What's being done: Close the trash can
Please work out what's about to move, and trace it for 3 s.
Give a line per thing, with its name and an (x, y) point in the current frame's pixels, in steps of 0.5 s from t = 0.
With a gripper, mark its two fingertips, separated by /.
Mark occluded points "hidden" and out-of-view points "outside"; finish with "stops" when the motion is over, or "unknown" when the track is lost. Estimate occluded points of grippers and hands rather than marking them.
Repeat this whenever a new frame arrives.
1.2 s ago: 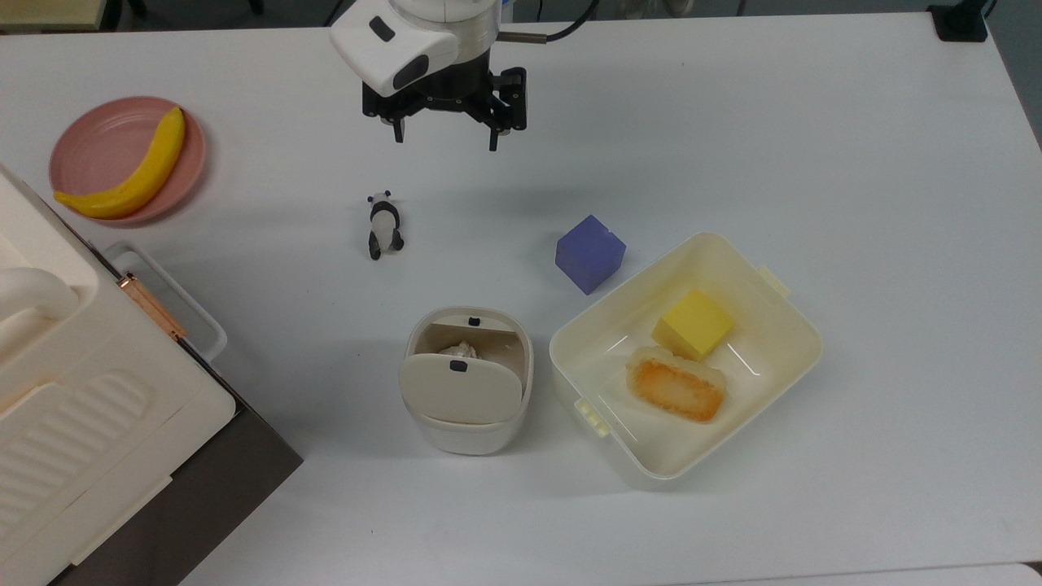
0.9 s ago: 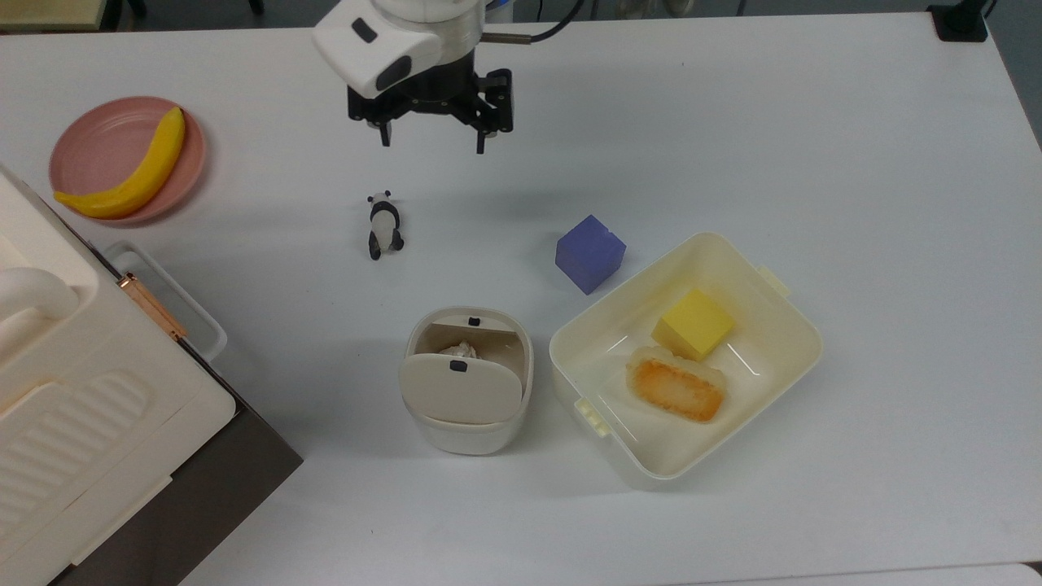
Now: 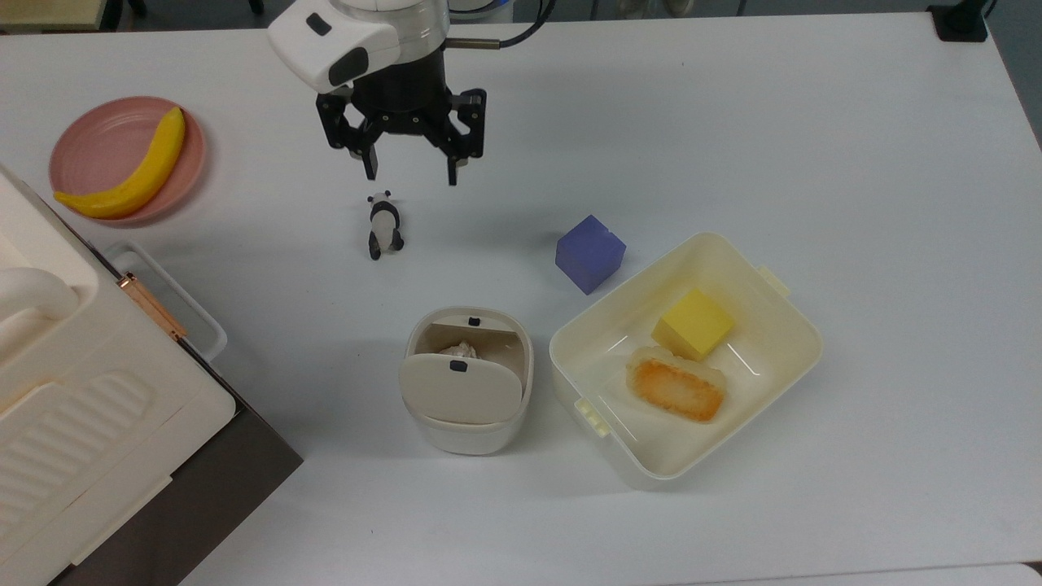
white trash can lid: (461, 389) (461, 389) (461, 389) (462, 388) (466, 374) stops
gripper: (376, 174)/(453, 179) (414, 237)/(415, 237) (407, 317)/(408, 317) (447, 390)/(448, 391) (472, 365)/(472, 365) (486, 359)/(487, 359) (481, 339)/(485, 339)

